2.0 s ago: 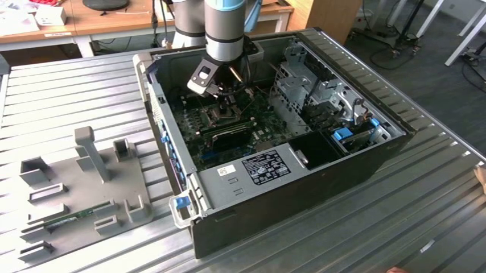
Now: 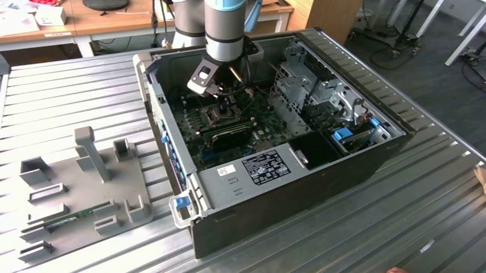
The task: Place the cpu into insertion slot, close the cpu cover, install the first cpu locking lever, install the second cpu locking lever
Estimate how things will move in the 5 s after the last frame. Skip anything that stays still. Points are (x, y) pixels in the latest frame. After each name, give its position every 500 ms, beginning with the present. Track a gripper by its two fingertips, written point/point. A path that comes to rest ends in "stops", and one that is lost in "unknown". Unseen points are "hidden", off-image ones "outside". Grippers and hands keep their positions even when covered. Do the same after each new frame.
gripper: (224, 111)/(224, 111) (224, 111)/(224, 111) (224, 109)/(224, 109) (225, 106)/(225, 106) (225, 104)/(225, 104) (225, 102)/(225, 102) (225, 101)/(225, 101) (225, 101)/(225, 101) (225, 101)/(225, 101) (225, 98)/(225, 98) (225, 96)/(225, 96)

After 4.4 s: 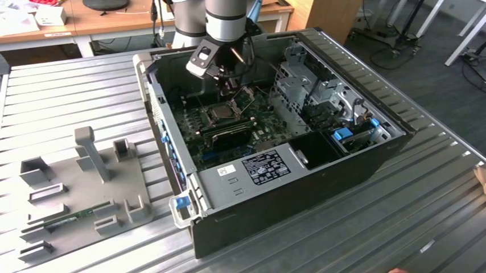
gripper: (225, 99)/(225, 99) (225, 96)/(225, 96) (225, 94)/(225, 93) (225, 92)/(225, 92) (225, 92)/(225, 92) (225, 92)/(225, 92) (225, 91)/(225, 91) (226, 91)/(226, 91) (227, 91)/(227, 91) (229, 90)/(229, 90) (232, 89)/(232, 89)

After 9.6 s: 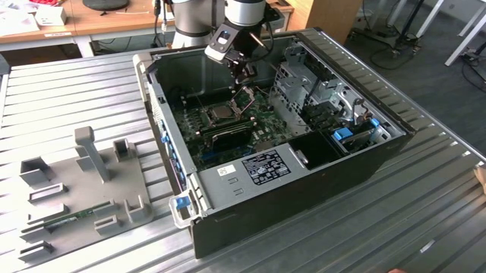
gripper: (239, 88)/(239, 88) (240, 88)/(240, 87) (243, 87)/(243, 87) (247, 86)/(247, 86) (250, 85)/(250, 85) (251, 85)/(251, 85) (253, 85)/(253, 85) (257, 84)/(257, 84) (259, 84)/(259, 84) stops

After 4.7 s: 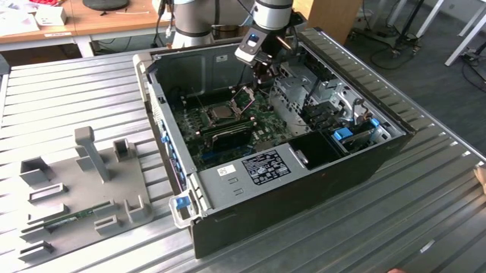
metal CPU socket cover: (242, 100) (242, 100) (242, 100) (242, 100) (241, 100) (240, 99) (238, 99) (235, 99) (235, 99) (235, 99) (229, 105)
gripper: (259, 87)/(259, 87) (259, 89)/(259, 88) (259, 89)/(259, 89) (257, 90)/(257, 90) (255, 91)/(255, 91) (251, 92)/(251, 92) (246, 93)/(246, 93) (243, 94)/(243, 94) stops

